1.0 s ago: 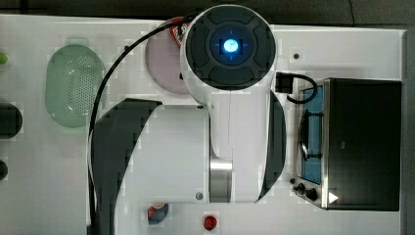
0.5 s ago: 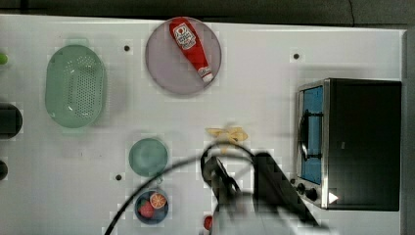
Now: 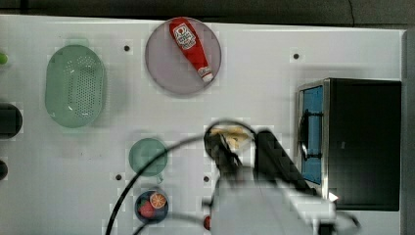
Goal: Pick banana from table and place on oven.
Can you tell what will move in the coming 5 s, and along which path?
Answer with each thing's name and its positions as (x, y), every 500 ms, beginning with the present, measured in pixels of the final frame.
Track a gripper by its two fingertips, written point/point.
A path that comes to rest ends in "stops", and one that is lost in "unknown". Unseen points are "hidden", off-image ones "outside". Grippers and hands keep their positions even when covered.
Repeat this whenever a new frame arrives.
peeled yellow banana: (228, 136) hidden hidden hidden (228, 136) hidden hidden hidden (327, 123) (379, 146) (364, 140)
gripper: (250, 188)/(222, 147) (233, 156)/(214, 129) (230, 160)/(214, 136) (231, 150)/(216, 129) (233, 146)/(225, 133) (225, 143)/(219, 134) (229, 132)/(221, 120) (261, 127)/(251, 110) (350, 137)/(340, 123) (392, 160)/(384, 148) (382, 155)/(369, 138)

